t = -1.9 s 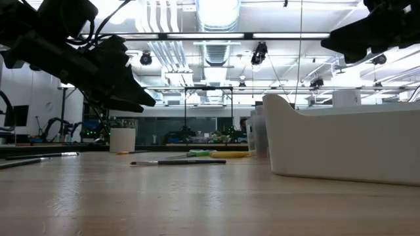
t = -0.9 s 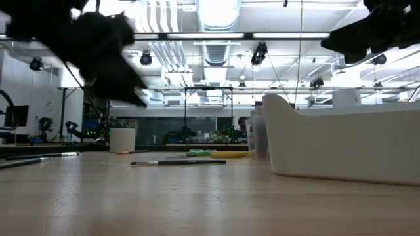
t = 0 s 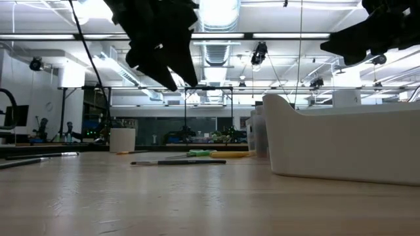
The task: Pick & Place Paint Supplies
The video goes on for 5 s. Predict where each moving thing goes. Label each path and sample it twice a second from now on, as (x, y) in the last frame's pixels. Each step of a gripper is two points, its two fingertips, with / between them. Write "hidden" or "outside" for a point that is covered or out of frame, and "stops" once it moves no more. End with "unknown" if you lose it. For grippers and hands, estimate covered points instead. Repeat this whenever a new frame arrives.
robot's left gripper: (176, 88)/(194, 84) (167, 103)/(185, 101) (158, 141)/(170, 147) (168, 144)/(173, 146) (197, 144)/(206, 142) (186, 163)/(193, 164) (179, 167)/(181, 173) (176, 170)/(177, 174) (176, 171)/(177, 173) (176, 171)/(176, 171) (176, 162)/(176, 162)

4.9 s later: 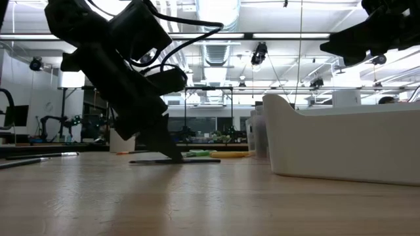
thin black paintbrush: (175, 161) (175, 161) (177, 154) (203, 104) (252, 78) (290, 76) (320, 90) (350, 104) (362, 110) hidden hidden
robot's left gripper: (176, 163)/(176, 163) (177, 160)/(177, 160) (180, 152)/(180, 152) (205, 102)/(205, 102) (249, 60)/(249, 60) (301, 76)/(301, 76) (331, 69)/(331, 69) (350, 63)/(350, 63) (349, 108)/(349, 108) (344, 107)/(354, 107) (298, 64)/(306, 59)

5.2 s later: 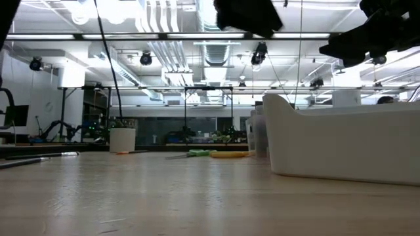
paintbrush with orange bristles: (133, 152) (133, 152) (133, 152) (133, 152) (133, 152) (133, 152) (136, 152) (140, 152) stops
robot's left gripper: (272, 37)/(279, 30) (217, 37)/(224, 32) (203, 79)/(208, 76) (144, 108)/(153, 111) (130, 137)/(140, 139) (129, 147)/(140, 149) (128, 153)/(139, 155) (130, 156)/(138, 157) (135, 156)/(135, 156) (135, 156)/(135, 156) (138, 145)/(138, 145)

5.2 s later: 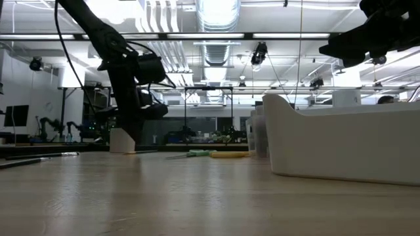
paintbrush with orange bristles: (140, 152) (140, 152) (140, 152) (140, 152) (141, 152) (142, 152) (142, 152) (144, 151) (147, 147) (154, 133) (164, 113)
robot's left gripper: (139, 143)/(139, 143) (136, 146)/(137, 146) (131, 149)/(141, 149) (129, 155)/(137, 155) (132, 156)/(133, 156) (132, 156)/(132, 156) (133, 154)/(133, 154) (136, 149)/(136, 149) (137, 148)/(137, 148) (142, 136)/(142, 136) (155, 113)/(155, 113)

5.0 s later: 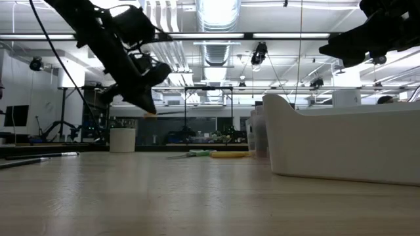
paintbrush with orange bristles: (164, 113) (196, 82) (219, 36) (257, 60) (303, 56) (349, 52) (363, 72) hidden hidden hidden hidden
robot's left gripper: (155, 113)/(155, 113) (181, 85)/(181, 85) (197, 44)/(197, 44) (218, 64)/(218, 64) (261, 54)/(261, 54) (298, 50)/(298, 50) (314, 70)/(314, 70) (312, 114)/(312, 114) (313, 118)/(313, 118) (315, 108)/(317, 106) (276, 75)/(282, 70)

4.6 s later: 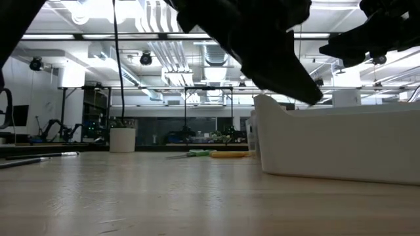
robot's left gripper: (314, 100)/(317, 96) (262, 71)/(269, 65) (152, 75)/(171, 74) (72, 73)/(99, 77) outside/(41, 131) outside/(28, 165) outside/(31, 168) outside/(39, 163) outside/(25, 166) outside/(18, 167) (5, 168)/(13, 167)

